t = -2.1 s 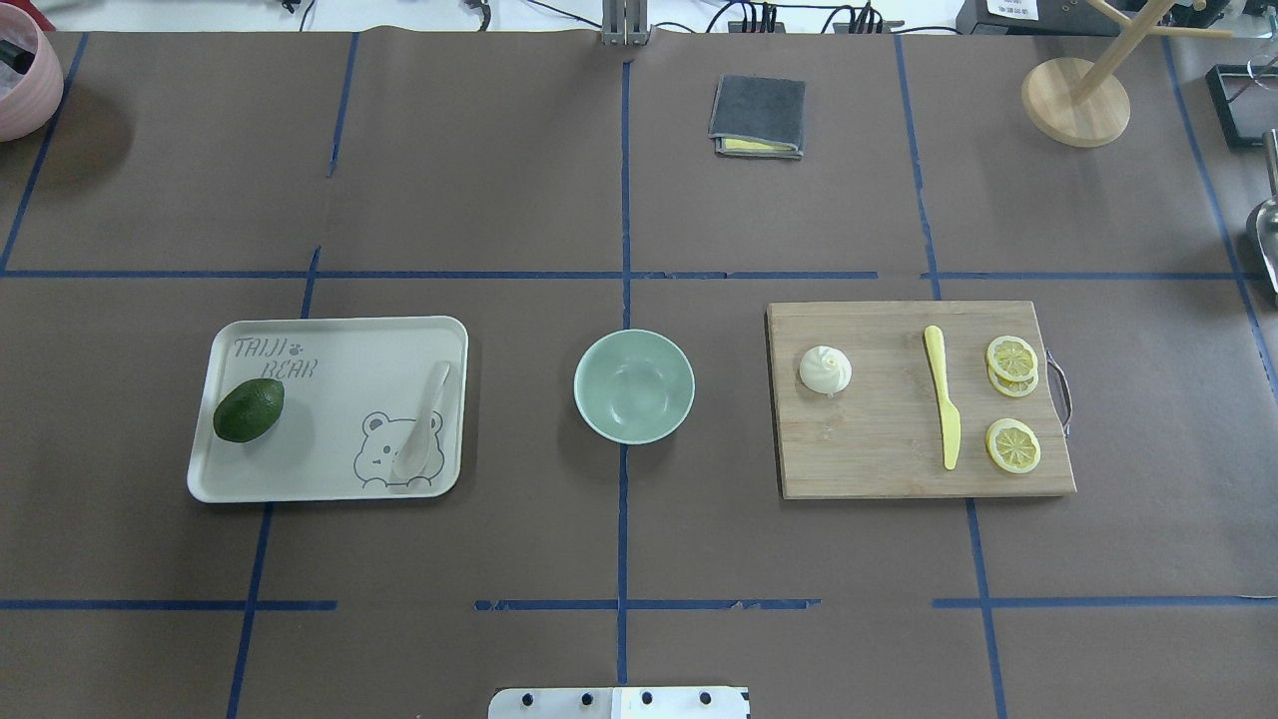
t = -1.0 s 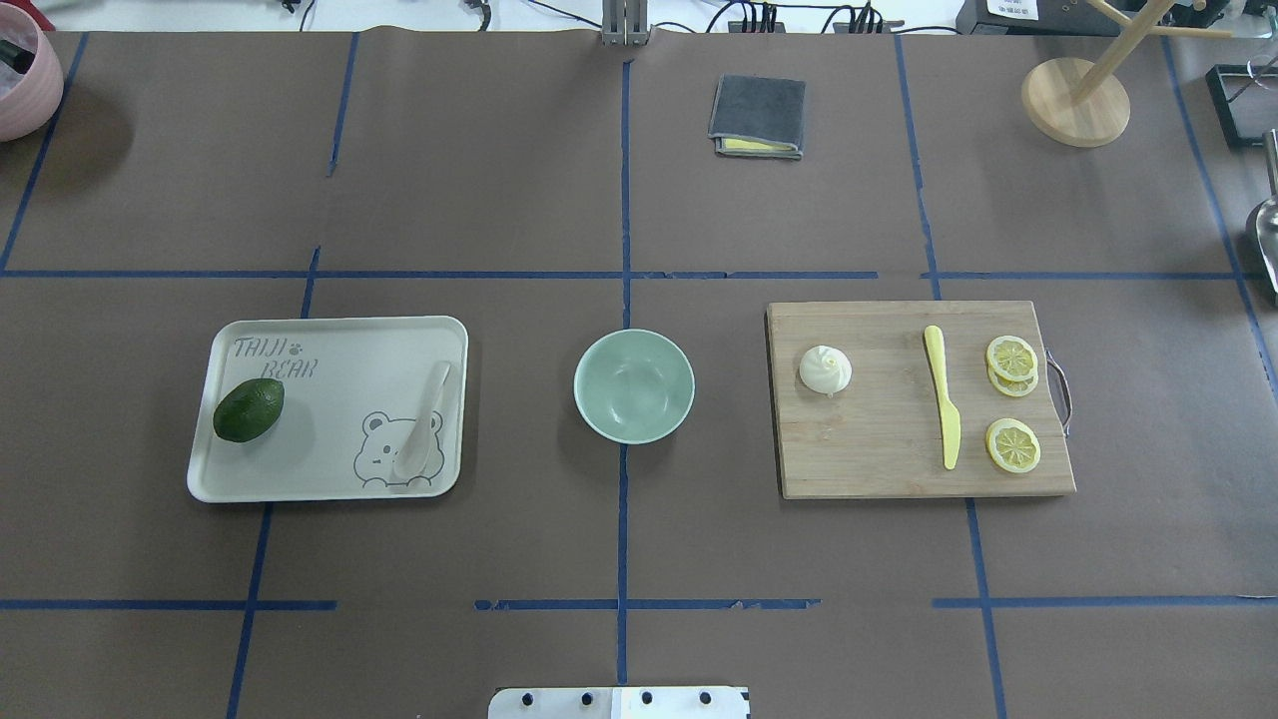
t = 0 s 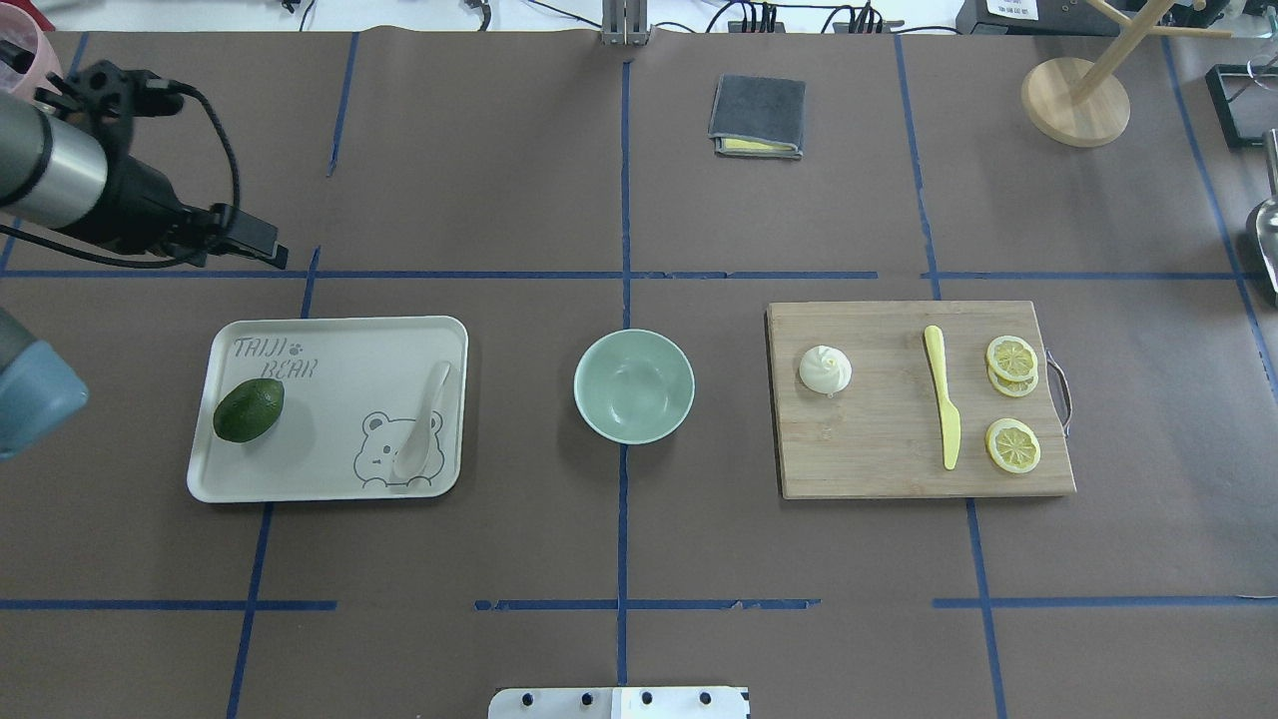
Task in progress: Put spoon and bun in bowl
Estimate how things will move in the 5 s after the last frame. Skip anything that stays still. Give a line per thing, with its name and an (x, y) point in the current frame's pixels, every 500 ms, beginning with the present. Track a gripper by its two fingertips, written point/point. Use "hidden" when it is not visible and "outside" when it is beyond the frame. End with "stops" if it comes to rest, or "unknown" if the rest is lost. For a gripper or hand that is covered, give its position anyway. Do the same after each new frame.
robot's left gripper: (218, 262)/(292, 264) (338, 329)/(411, 326) (372, 359)/(439, 357) (386, 374)/(442, 373) (405, 384)/(454, 384) (408, 391)/(451, 392) (411, 392)/(452, 392) (416, 391)/(452, 392) (419, 393)/(448, 393) (428, 396)/(442, 396) (424, 384)/(437, 384)
robot's right gripper: outside (1258, 213)/outside (1171, 230)/(1247, 237) (1115, 226)/(1193, 237) (1092, 227)/(1171, 236) stops

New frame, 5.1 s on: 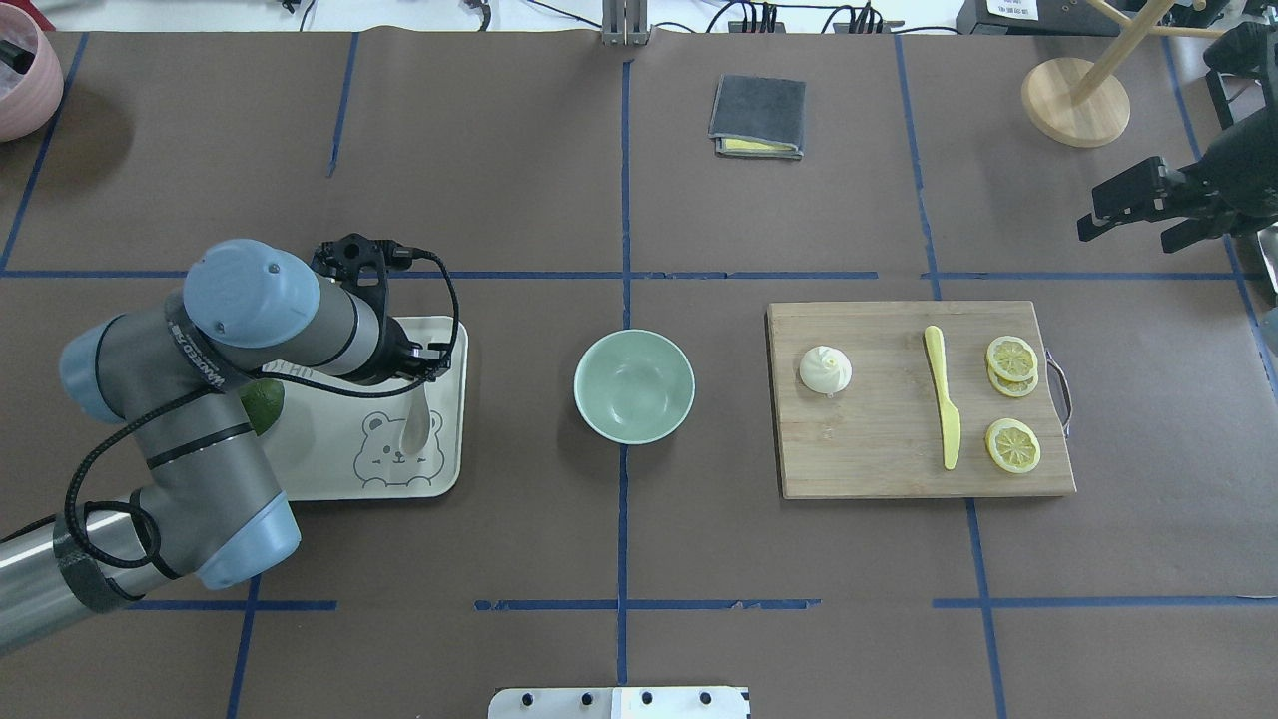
white ceramic spoon: (417, 407) (437, 365) (493, 307) (537, 304) (552, 313) (557, 315) (560, 314) (568, 314) (589, 314) (628, 318) (632, 339)
white steamed bun: (825, 369) (825, 369) (825, 369) (825, 369) (825, 369) (825, 369) (824, 369) (822, 369) (820, 363) (831, 342) (833, 329)
robot's left gripper: (421, 375)/(434, 375) (434, 297)/(448, 296) (495, 259)/(508, 255) (533, 268)/(547, 262) (538, 273)/(551, 267) (540, 272)/(553, 267) (544, 270)/(557, 265) (546, 270)/(560, 264) (571, 274)/(584, 267) (612, 288)/(624, 281) (616, 324)/(629, 317)
robot's right gripper: (1085, 232)/(1163, 242) (1020, 259)/(1099, 267) (875, 309)/(955, 315) (812, 354)/(889, 355) (798, 352)/(871, 353) (791, 347)/(855, 348) (791, 351)/(856, 352) (799, 356)/(840, 356) (815, 346)/(825, 346) (830, 315)/(839, 316) (835, 297)/(842, 298)

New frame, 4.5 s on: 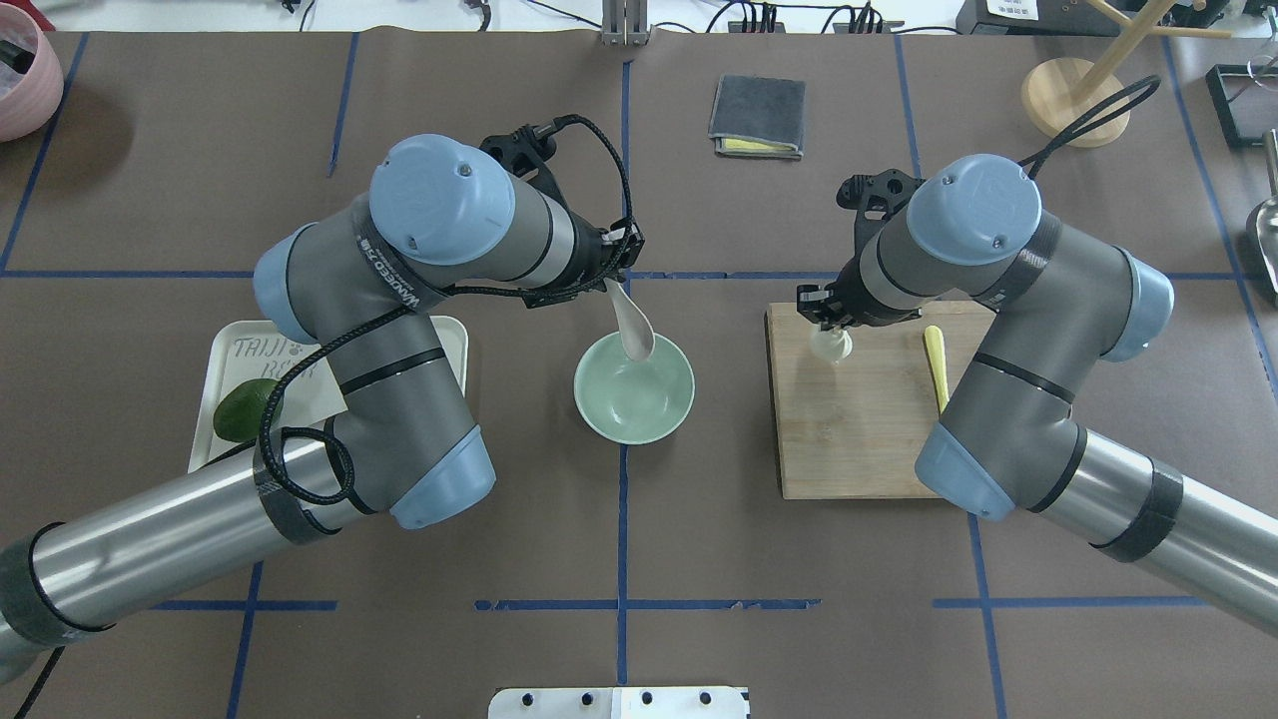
white ceramic spoon: (629, 318) (632, 340) (635, 362) stops
white steamed bun: (831, 342) (833, 329) (835, 316) (811, 302) (734, 305) (653, 337) (616, 361) (613, 370) (608, 378) stops
robot's left gripper: (612, 288)/(624, 281) (616, 324)/(629, 318) (607, 338)/(643, 322) (569, 323)/(640, 293) (464, 272)/(543, 253) (321, 197)/(407, 196) (135, 117)/(230, 136) outside/(40, 103) outside outside outside
robot's right gripper: (830, 315)/(839, 316) (835, 297)/(842, 298) (834, 292)/(841, 292) (822, 285)/(829, 286) (743, 280)/(750, 281) (628, 322)/(636, 323) (615, 343)/(622, 344) (598, 340)/(646, 345) (591, 320)/(670, 330) (693, 270)/(774, 278) (865, 227)/(950, 228)

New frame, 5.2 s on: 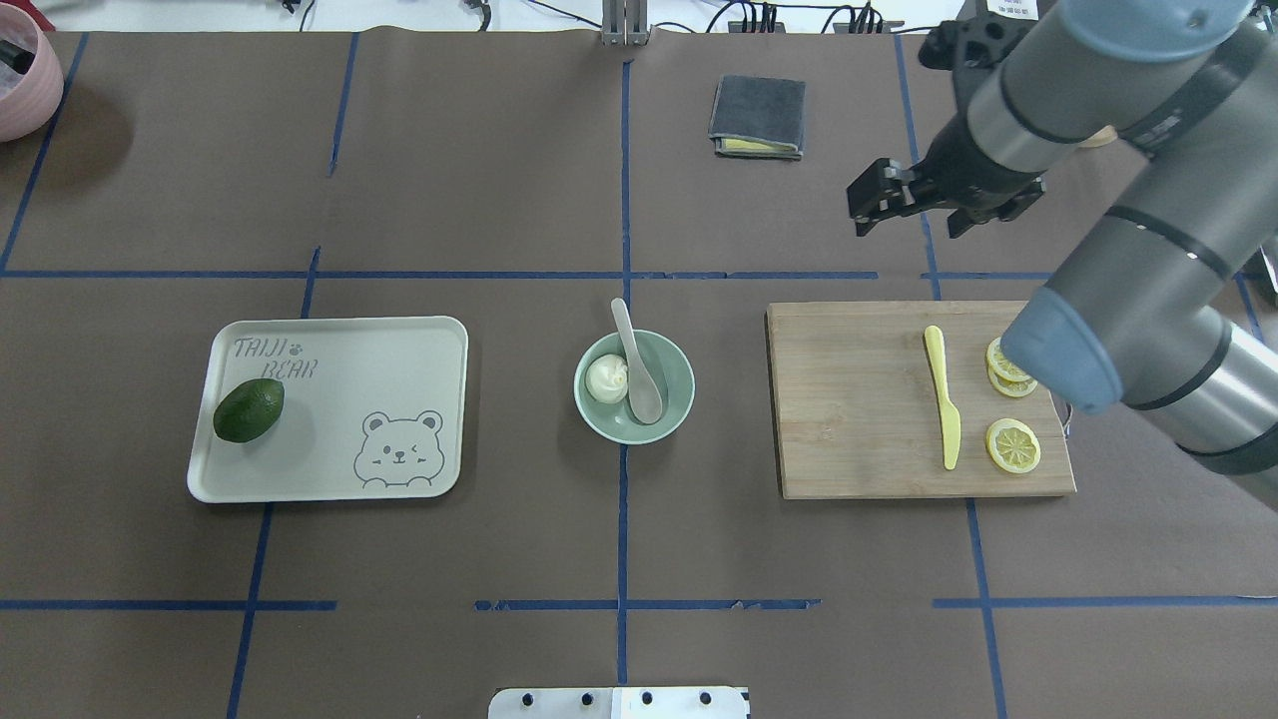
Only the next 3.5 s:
robot's right gripper: (944, 214)/(1028, 213) (1168, 238)/(1247, 229) outside outside outside stops

